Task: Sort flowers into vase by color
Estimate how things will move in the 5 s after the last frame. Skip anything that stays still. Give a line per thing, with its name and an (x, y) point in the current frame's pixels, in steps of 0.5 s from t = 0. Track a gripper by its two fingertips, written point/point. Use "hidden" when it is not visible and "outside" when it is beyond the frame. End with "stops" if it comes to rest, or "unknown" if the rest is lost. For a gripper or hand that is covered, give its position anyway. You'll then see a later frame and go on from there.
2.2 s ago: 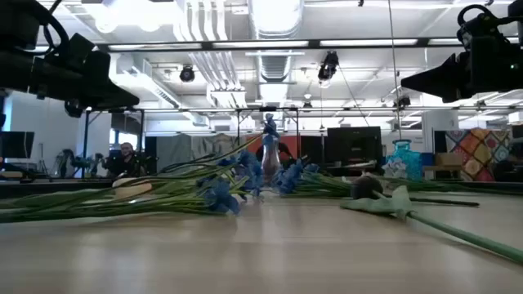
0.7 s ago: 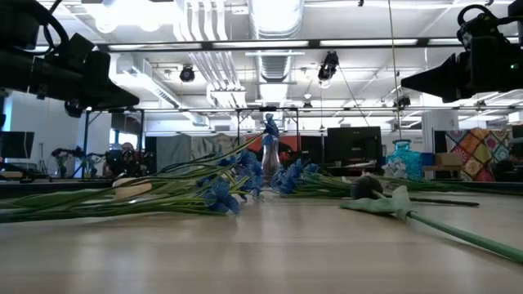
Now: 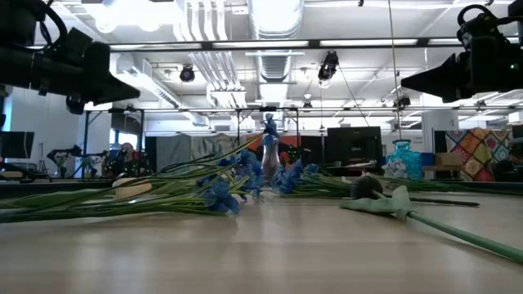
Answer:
robot's left gripper: (140, 93)/(140, 93) (151, 60)/(151, 60) (151, 104)/(151, 104) (153, 133)/(153, 133) (157, 163)/(157, 163) (169, 183)/(174, 185) (171, 193)/(174, 193) (195, 173)/(195, 173) (174, 189)/(177, 189) (159, 161)/(164, 162) (152, 174)/(155, 176)

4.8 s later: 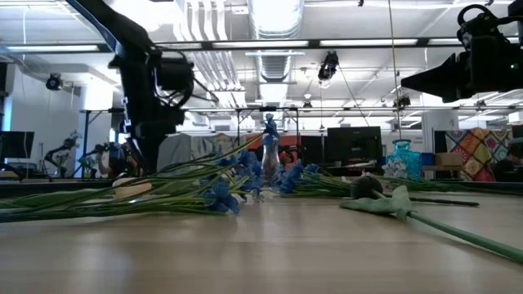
white flower bunch: (176, 186) (176, 186) (179, 176) (193, 132) (215, 78) (240, 60) (286, 54) (296, 51) (296, 49) (297, 49) (316, 45)
robot's left gripper: (147, 169)/(151, 172) (160, 181)/(163, 183) (157, 192)/(157, 193) (191, 135)/(191, 135) (219, 68)/(219, 68) (247, 50)/(247, 50) (293, 48)/(293, 48) (297, 38)/(297, 38) (297, 33)/(297, 33) (297, 32)/(297, 32) (286, 42)/(286, 36)
robot's right gripper: (404, 90)/(404, 90) (404, 90)/(404, 90) (404, 90)/(404, 90) (404, 90)/(404, 90) (404, 90)/(404, 90) (402, 73)/(402, 73) (391, 50)/(390, 53) (340, 51)/(340, 62) (292, 63)/(296, 73) (288, 59)/(290, 63) (303, 50)/(303, 50)

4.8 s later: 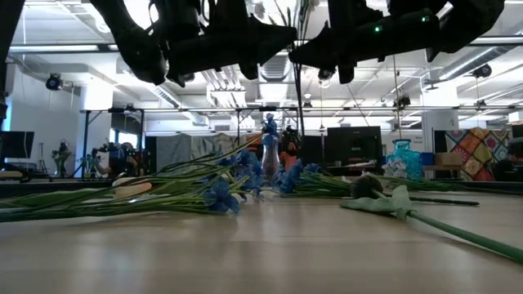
white flower bunch: (298, 48) (342, 39) (389, 51) (390, 57) (390, 66) (387, 82) (387, 94) (387, 105) (386, 108) (389, 106) (392, 106)
robot's left gripper: (295, 35)/(296, 31) (266, 55)/(265, 47) (239, 65)/(238, 58) (235, 66)/(234, 59) (233, 69)/(232, 62) (233, 69)/(232, 62) (234, 71)/(233, 65) stops
robot's right gripper: (292, 58)/(292, 59) (340, 45)/(340, 45) (386, 61)/(387, 61) (389, 69)/(390, 69) (392, 77)/(392, 77) (391, 98)/(391, 98) (393, 108)/(400, 105) (395, 116)/(406, 110) (395, 106)/(407, 99) (416, 94)/(426, 90) (434, 77)/(441, 85)

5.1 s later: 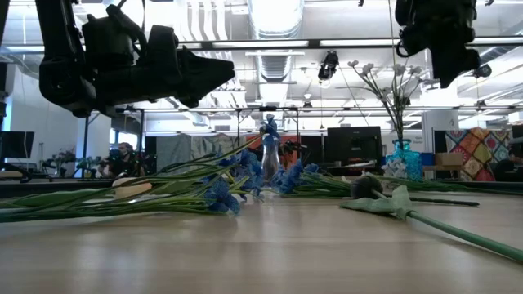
blue flower bunch: (351, 186) (351, 186) (351, 186) (351, 186) (350, 186) (333, 181) (271, 100) (269, 62) (267, 75) (266, 95) (265, 114)
robot's left gripper: (234, 73)/(233, 66) (233, 73)/(232, 70) (219, 76)/(216, 73) (215, 102)/(213, 100) (197, 92)/(195, 89) (183, 103)/(180, 100) (182, 101)/(179, 98) (182, 99)/(179, 96) stops
robot's right gripper: (439, 78)/(444, 86) (437, 121)/(437, 121) (402, 137)/(402, 137) (367, 145)/(369, 148) (338, 180)/(347, 181) (328, 196)/(332, 195) (269, 94)/(269, 94) (271, 63)/(271, 63) (270, 72)/(270, 72) (265, 96)/(269, 97) (270, 108)/(279, 109)

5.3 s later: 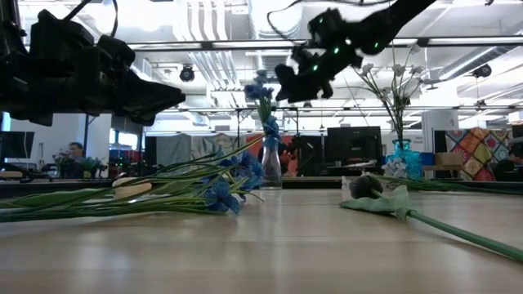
pale pink tulip: hidden hidden hidden hidden hidden hidden hidden (402, 23) (436, 23) (466, 32) (471, 39)
robot's left gripper: (184, 98)/(181, 95) (184, 98)/(181, 95) (183, 120)/(181, 117) (182, 126)/(180, 123) (182, 127)/(180, 124) (181, 132)/(179, 129) (181, 132)/(179, 130) (182, 132)/(180, 130) (182, 130)/(181, 128) stops
robot's right gripper: (280, 98)/(290, 99) (307, 73)/(310, 74) (348, 83)/(348, 83) (452, 108)/(452, 108) outside outside (494, 127)/(495, 127) (396, 1)/(396, 1) (434, 12)/(434, 12) (452, 12)/(452, 12) (463, 19)/(463, 19)

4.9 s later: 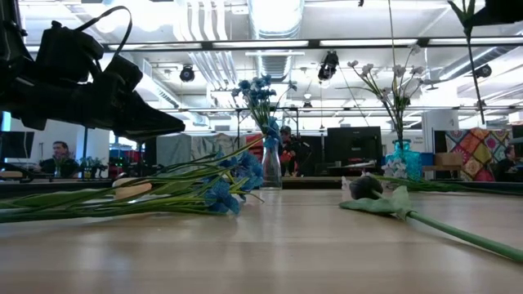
pale pink tulip: (469, 38) (465, 39) (465, 34) (476, 36) (488, 43) (500, 43) (495, 24) (470, 10) (452, 19) (441, 31) (433, 44)
robot's left gripper: (184, 128)/(182, 126) (185, 126)/(183, 125) (184, 132)/(182, 130) (183, 133)/(181, 132) (182, 138)/(180, 136) (182, 138)/(180, 137) (181, 139)/(180, 137) (185, 132)/(185, 131) (186, 132)/(185, 131) (186, 132)/(185, 131) (187, 127)/(187, 126)
robot's right gripper: (460, 17)/(460, 17) (458, 18)/(458, 18) (449, 12)/(449, 12) (477, 17)/(477, 17) (477, 32)/(477, 32) (493, 48)/(493, 48) (487, 8)/(487, 8) outside (443, 2)/(443, 2) (436, 35)/(436, 35) (434, 43)/(434, 43)

